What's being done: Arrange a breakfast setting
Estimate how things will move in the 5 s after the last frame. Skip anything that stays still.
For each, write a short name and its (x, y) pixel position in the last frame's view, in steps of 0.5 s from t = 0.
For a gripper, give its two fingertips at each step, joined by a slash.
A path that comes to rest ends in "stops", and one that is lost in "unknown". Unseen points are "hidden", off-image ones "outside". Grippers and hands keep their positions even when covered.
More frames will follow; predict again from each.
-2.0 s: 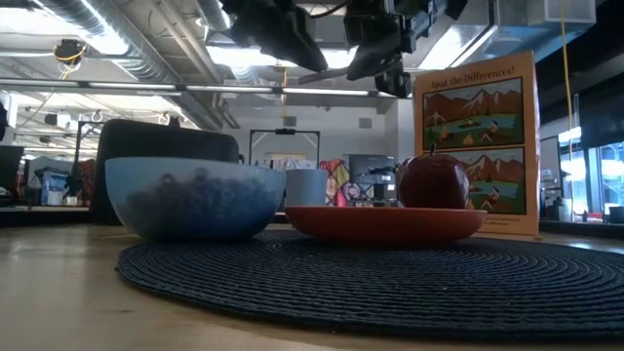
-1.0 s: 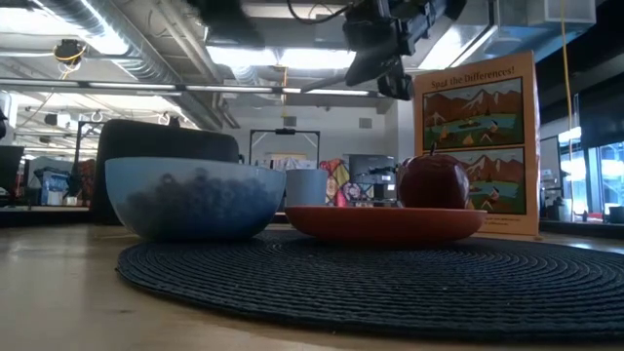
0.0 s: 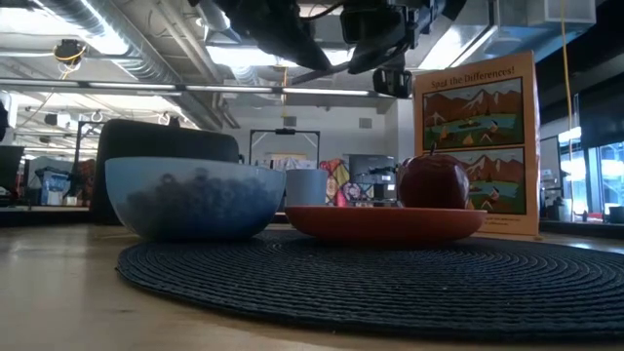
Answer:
spoon with lilac handle: (348, 65) (348, 65) (348, 66) (344, 75) (348, 75) (362, 83) (363, 80) (363, 77) (357, 71) (357, 68) (356, 77)
robot's left gripper: (333, 73)/(328, 71) (331, 74)/(328, 73) (330, 76)/(328, 75) (326, 81)/(325, 80) (328, 75)/(327, 74) (335, 78)/(335, 66) (348, 84)/(348, 69) (342, 92)/(341, 77) (342, 88)/(341, 79) (341, 80)/(341, 77) (341, 87)/(341, 82)
robot's right gripper: (352, 71)/(352, 71) (352, 69)/(352, 69) (353, 67)/(353, 70) (354, 73)/(354, 76) (358, 78)/(358, 79) (371, 88)/(371, 88) (374, 86)/(374, 87) (373, 82)/(373, 82) (367, 75)/(367, 75) stops

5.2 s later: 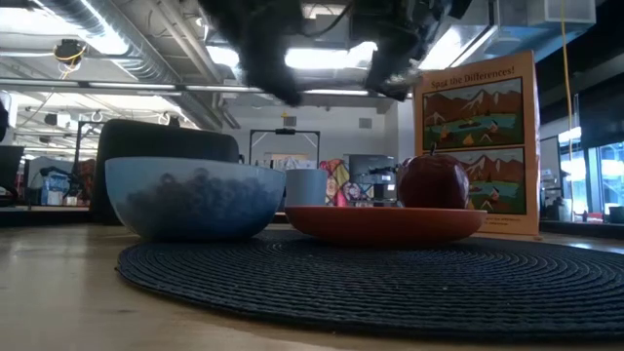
spoon with lilac handle: (356, 84) (362, 86) (361, 82) (365, 75) (367, 64) (370, 52) (367, 54) (362, 52) (356, 48) (349, 42) (341, 21)
robot's left gripper: (300, 105)/(303, 102) (203, 114)/(211, 112) (173, 118)/(182, 119) (229, 100)/(235, 93) (328, 51)/(324, 34) (347, 61)/(344, 42) (343, 57)/(339, 38) (341, 63)/(339, 53) (338, 60)/(338, 58) (338, 70)/(338, 69) (324, 50)/(324, 49)
robot's right gripper: (368, 86)/(368, 86) (368, 92)/(368, 93) (370, 87)/(370, 87) (371, 82)/(371, 82) (374, 73)/(374, 73) (383, 58)/(383, 58) (381, 62)/(381, 62) (366, 52)/(366, 52) (367, 55)/(366, 57) (360, 48)/(365, 65) (362, 4)/(374, 26)

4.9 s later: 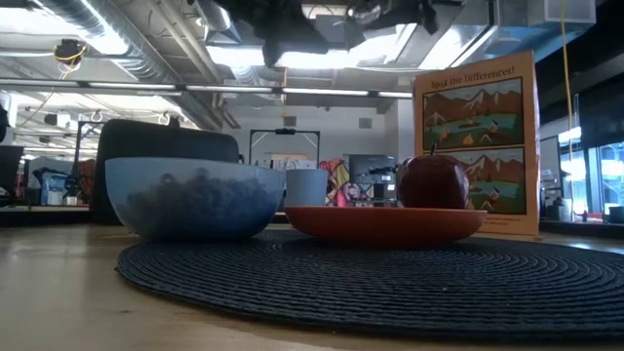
spoon with lilac handle: (341, 21) (340, 18) (339, 17) (341, 22) (344, 25) (346, 31) (344, 33) (371, 52) (448, 87) (515, 151) (548, 199)
robot's left gripper: (327, 53)/(327, 52) (314, 61)/(315, 60) (326, 43)/(327, 42) (325, 55)/(326, 55) (322, 54)/(323, 54) (328, 53)/(329, 53) (328, 55)/(332, 52) (279, 43)/(283, 34) (259, 33)/(264, 23) stops
robot's right gripper: (359, 9)/(371, 30) (362, 6)/(370, 35) (339, 6)/(349, 36) (327, 8)/(339, 35) (327, 21)/(340, 47) (326, 27)/(332, 42) (329, 39)/(330, 40) (351, 59)/(351, 59) (411, 87)/(411, 87) (474, 162)/(474, 162) (494, 195)/(494, 195)

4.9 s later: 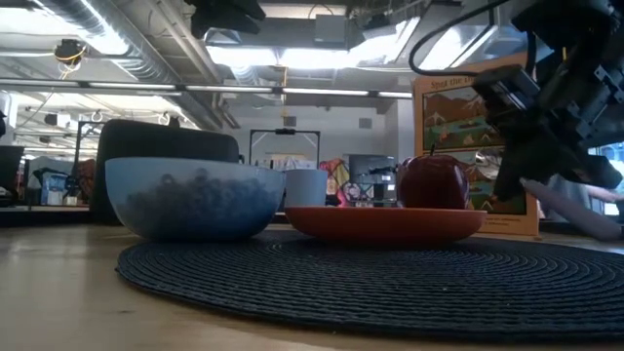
spoon with lilac handle: (548, 196) (548, 211) (529, 243) stops
tall teal tumbler: hidden hidden hidden hidden hidden hidden hidden hidden hidden (13, 52) (75, 101)
robot's left gripper: (260, 32)/(265, 21) (261, 36)/(265, 25) (266, 51)/(270, 41) (260, 55)/(264, 45) (241, 52)/(245, 42) (200, 53)/(201, 40) (63, 36)/(48, 11) outside outside outside (144, 48)/(144, 47)
robot's right gripper: (494, 195)/(494, 195) (494, 211)/(495, 212) (481, 207)/(504, 224) (478, 179)/(502, 193) (449, 106)/(466, 121) (408, 35)/(417, 59) (393, 45)/(402, 66) (393, 48)/(402, 67) (393, 49)/(402, 68) (398, 59)/(407, 76) (395, 71)/(404, 86)

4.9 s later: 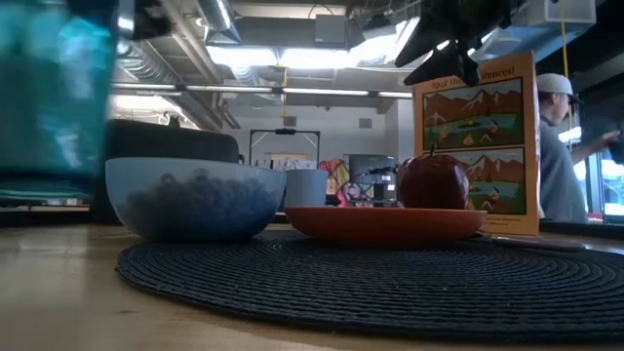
tall teal tumbler: (51, 98) (171, 116) (244, 128) stops
robot's left gripper: (101, 44)/(100, 43) (253, 66)/(253, 66) (270, 88)/(269, 85) (283, 43)/(274, 18) outside outside outside (206, 41)/(206, 41) (184, 61)/(184, 61) (164, 76)/(164, 76) (158, 86)/(158, 86)
robot's right gripper: (396, 68)/(404, 83) (408, 83)/(414, 98) (451, 46)/(455, 64) (456, 25)/(458, 45) outside outside outside (497, 10)/(497, 10) (506, 30)/(506, 30) (511, 50)/(511, 50) (508, 67)/(508, 67)

